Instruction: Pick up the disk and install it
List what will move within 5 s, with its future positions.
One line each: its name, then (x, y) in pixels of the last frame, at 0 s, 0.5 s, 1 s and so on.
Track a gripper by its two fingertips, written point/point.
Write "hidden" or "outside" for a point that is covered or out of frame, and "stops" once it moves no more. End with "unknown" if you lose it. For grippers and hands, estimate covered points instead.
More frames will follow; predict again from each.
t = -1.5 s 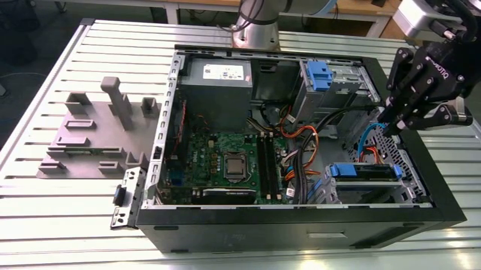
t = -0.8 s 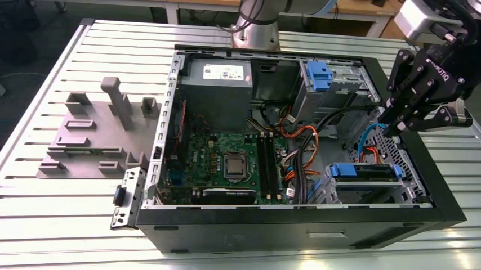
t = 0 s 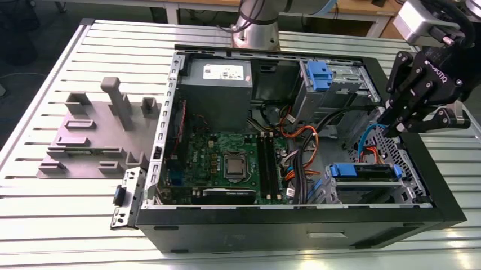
blue SATA cable: (366, 135) (365, 135) (363, 136) (362, 136) (361, 137) (360, 139) (359, 140) stops
gripper: (384, 123)/(390, 134) (385, 126)/(388, 133) (386, 128)/(387, 131) (382, 128)/(384, 131) (377, 130)/(379, 133) (377, 132)/(378, 135) (374, 136)/(375, 139) (372, 141)/(373, 145) (372, 149)/(374, 152) stops

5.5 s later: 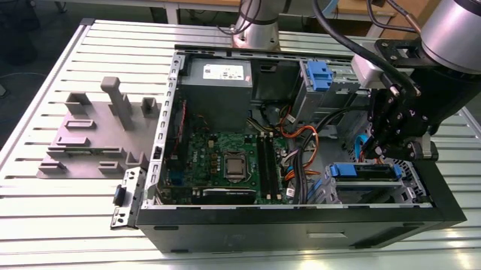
gripper: (370, 151)/(372, 154) (370, 151)/(372, 154) (371, 152)/(372, 156) (370, 154)/(372, 158) (371, 155)/(372, 159) (369, 156)/(371, 159) (369, 157)/(371, 160) stops

